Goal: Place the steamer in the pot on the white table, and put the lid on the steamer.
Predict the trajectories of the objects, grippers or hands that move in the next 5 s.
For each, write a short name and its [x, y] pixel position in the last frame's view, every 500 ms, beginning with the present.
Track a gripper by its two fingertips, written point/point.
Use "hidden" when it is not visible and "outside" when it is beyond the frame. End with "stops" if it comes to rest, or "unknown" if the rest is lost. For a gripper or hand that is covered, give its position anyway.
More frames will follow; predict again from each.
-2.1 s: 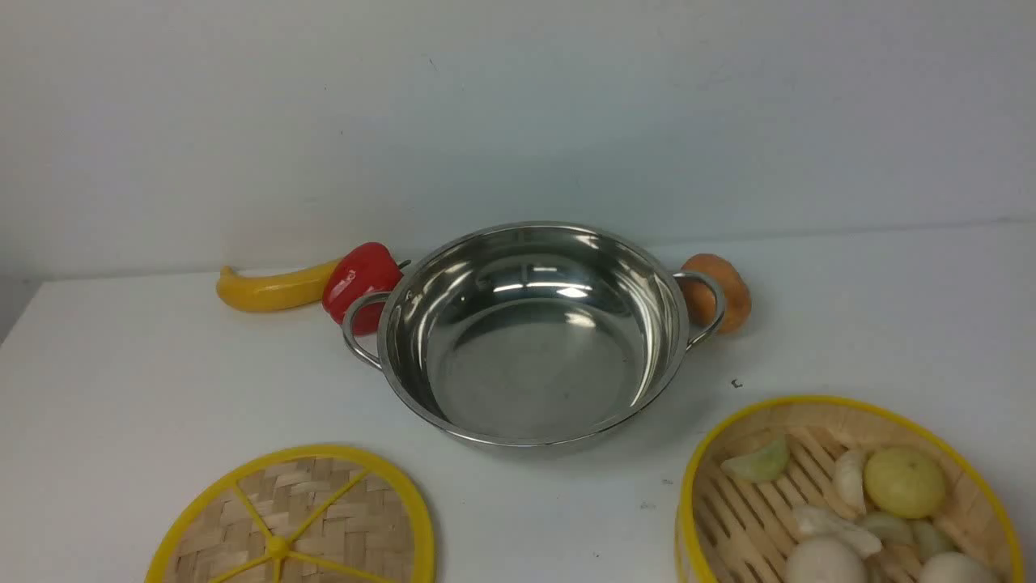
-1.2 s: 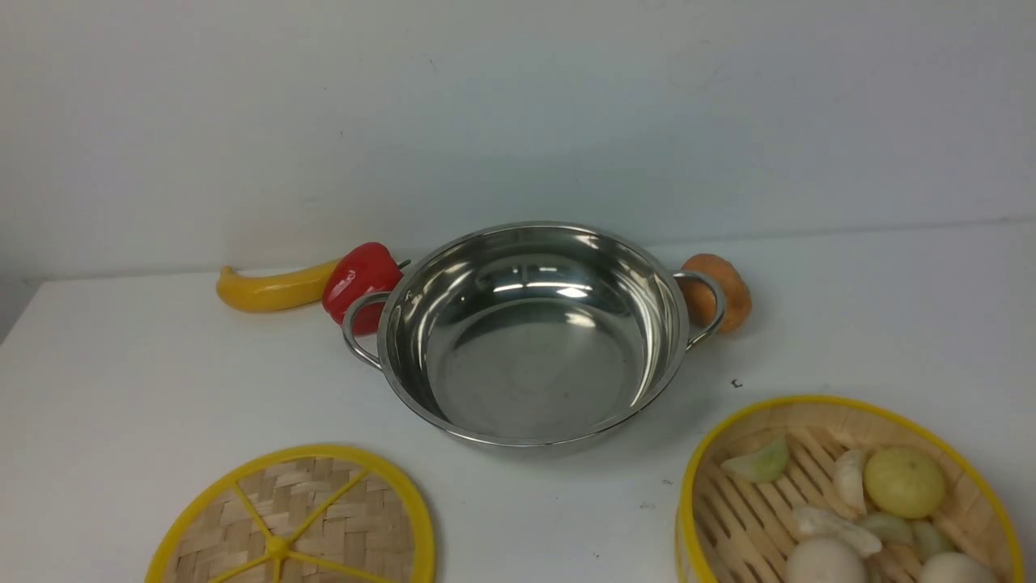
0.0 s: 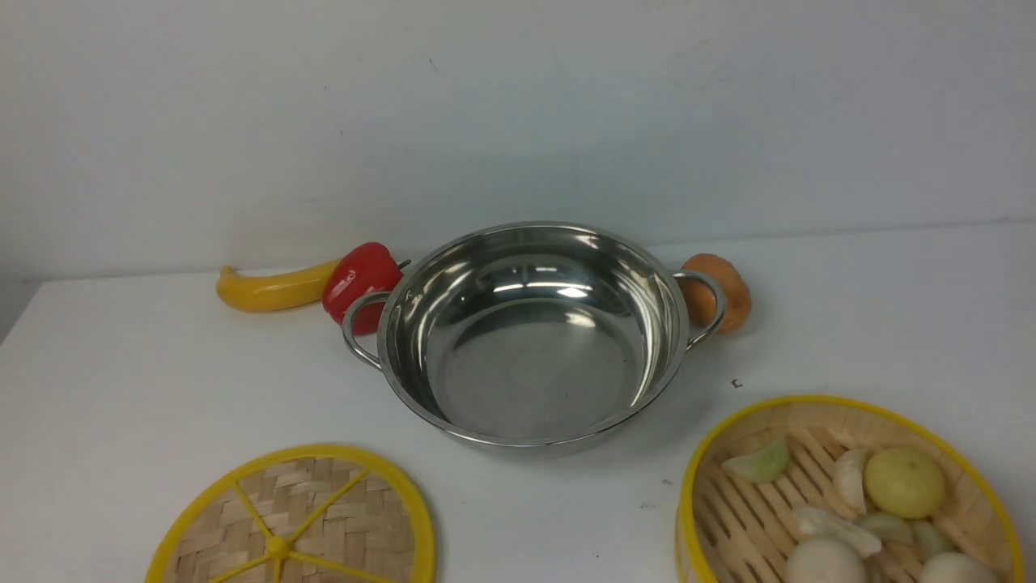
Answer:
bamboo steamer basket with food: [850, 528] [850, 528] [850, 528] [850, 528] [850, 528] [850, 528] [850, 528] [850, 528] [850, 528] [855, 534] [877, 534]
robot's right gripper: outside outside outside outside outside [987, 497]/[1030, 483] [985, 512]/outside [961, 516]/[1005, 505] [955, 537]/[999, 526] [980, 538]/[995, 534] [1009, 512]/[1017, 510]

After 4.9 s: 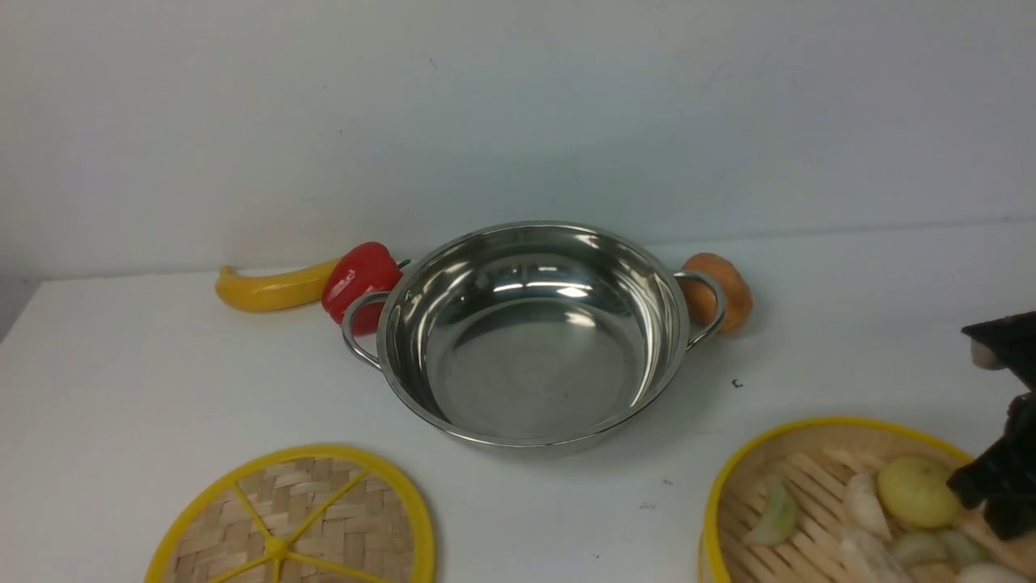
bamboo steamer basket with food: [877, 559] [863, 436] [686, 320] [554, 264] [545, 322] [537, 329] stops
robot's right gripper: [1000, 531]/[1007, 529] [1009, 384]/[1018, 382] [808, 237]/[815, 234] [639, 202]/[645, 199] [624, 279]/[628, 276] [606, 286]/[635, 269] [637, 83]/[677, 69] outside outside outside outside

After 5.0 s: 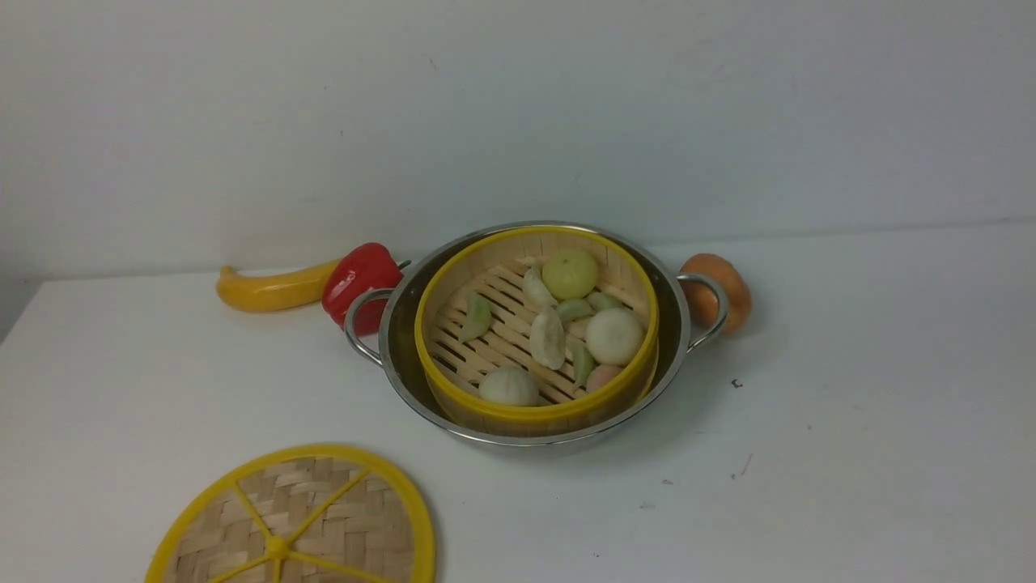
robot's left gripper: outside outside outside outside outside outside [47, 552]/[86, 549] [31, 540]/[51, 527] [189, 556]/[224, 560] [231, 516]/[266, 515] [254, 480]/[293, 484]

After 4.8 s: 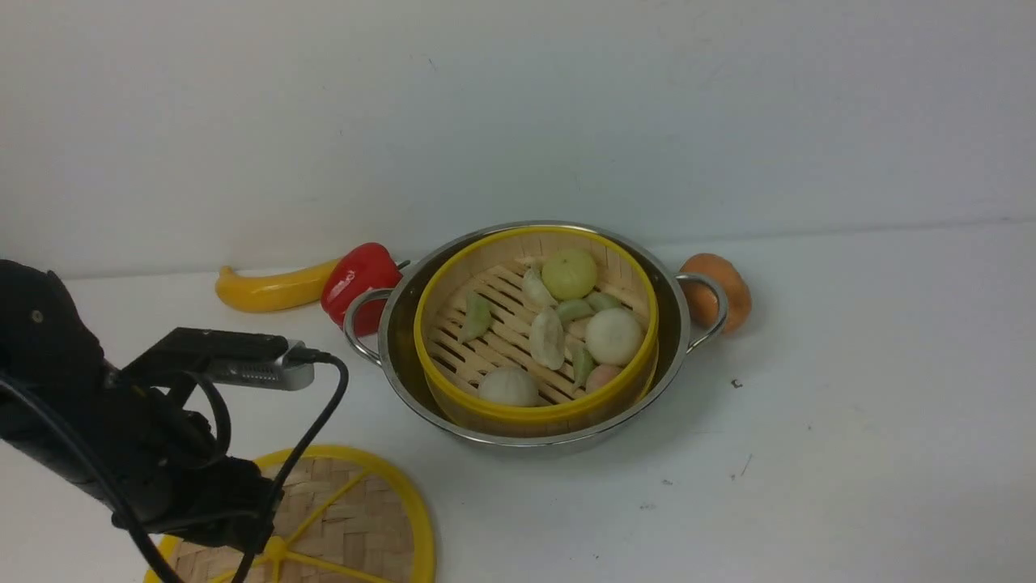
woven lid with yellow rim: [288, 554] [288, 554] [290, 555] [280, 539] [247, 489] [234, 423] [303, 296] [372, 223] [441, 248] [499, 244] [519, 266]
robot's left gripper: [241, 504]/[281, 508] [268, 492]/[304, 499] [288, 513]/[324, 523] [297, 526]/[310, 529] [285, 492]/[298, 495] [208, 374]/[223, 380] [243, 234]/[255, 245] [324, 162]/[334, 173] [409, 179]/[417, 189] [497, 192]/[504, 203] [506, 230]/[513, 240]

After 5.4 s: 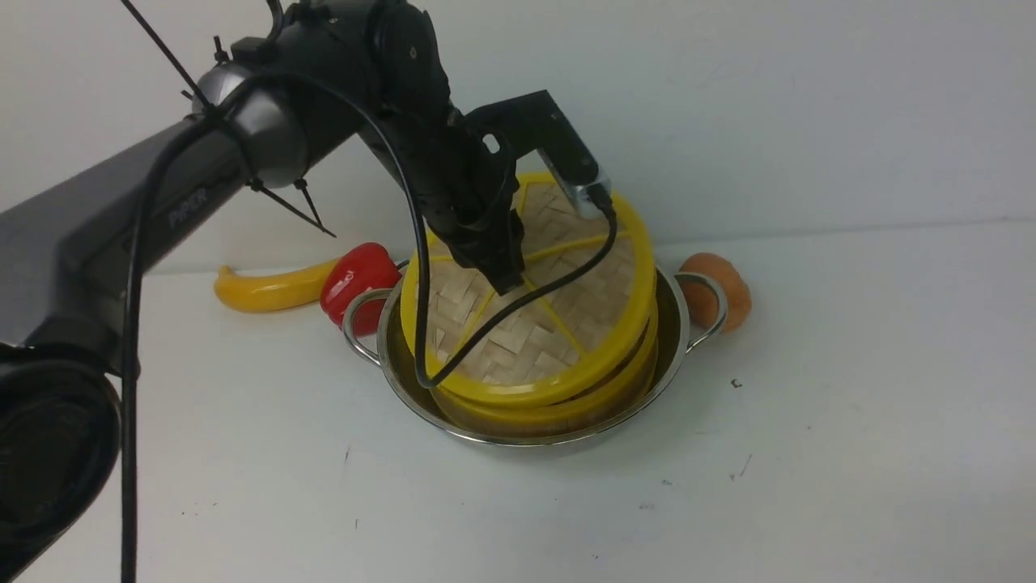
bamboo steamer basket with food: [537, 329] [537, 329] [537, 329] [537, 329] [541, 321] [542, 319] [542, 319] [542, 319] [545, 311] [551, 303] [552, 301]
woven lid with yellow rim: [528, 290] [528, 302] [530, 309] [534, 304] [538, 299] [539, 304] [539, 306] [539, 306] [543, 299] [549, 288] [550, 287]
steel pot with two handles: [534, 335] [534, 335] [534, 335] [534, 335] [538, 327] [539, 325] [539, 325] [539, 325] [543, 318] [549, 309] [550, 308]
robot's left gripper: [524, 235]/[530, 244] [526, 253]/[533, 263] [547, 259]/[553, 269] [544, 248]/[549, 258] [548, 239]/[553, 250] [541, 224]/[565, 267] [551, 197]/[574, 233] [531, 233]/[552, 261] [538, 226]/[558, 254] [547, 208]/[567, 236] [532, 185]/[558, 211]

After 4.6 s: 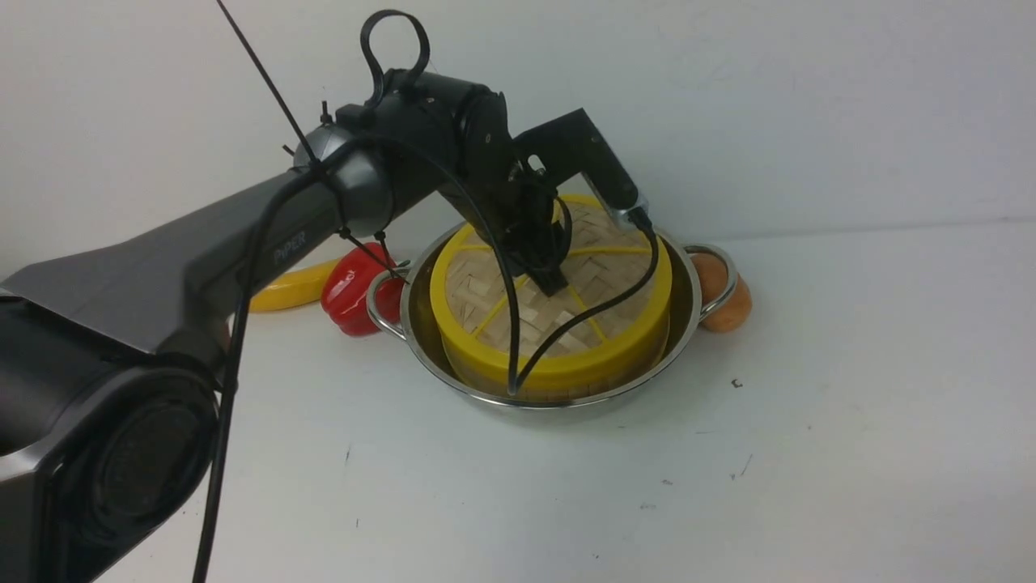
robot's left gripper: [546, 210]/[567, 238] [514, 150]/[544, 173] [466, 62]/[515, 59] [461, 57]/[510, 54] outside outside/[60, 510] outside stops

